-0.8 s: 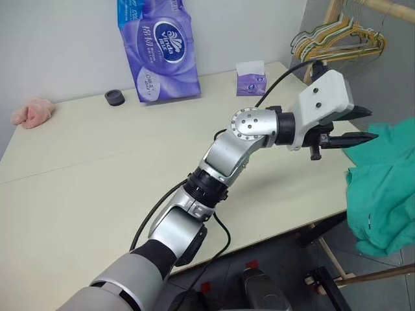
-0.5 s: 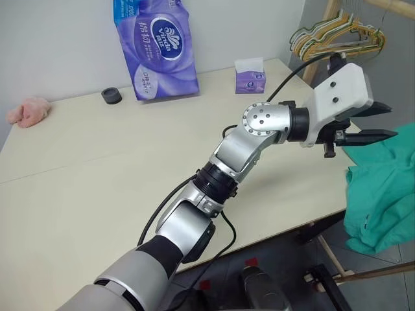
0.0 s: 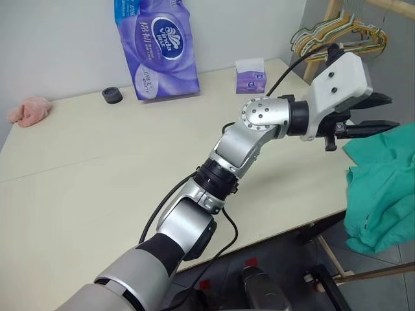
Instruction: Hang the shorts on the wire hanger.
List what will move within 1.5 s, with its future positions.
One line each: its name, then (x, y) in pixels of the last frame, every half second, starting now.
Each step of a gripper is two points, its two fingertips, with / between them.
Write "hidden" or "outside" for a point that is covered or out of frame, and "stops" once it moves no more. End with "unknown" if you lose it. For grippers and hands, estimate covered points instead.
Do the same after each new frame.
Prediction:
left gripper: (392, 100)/(400, 124) (394, 96)/(402, 120) (390, 95)/(397, 119) (313, 110)/(320, 127)

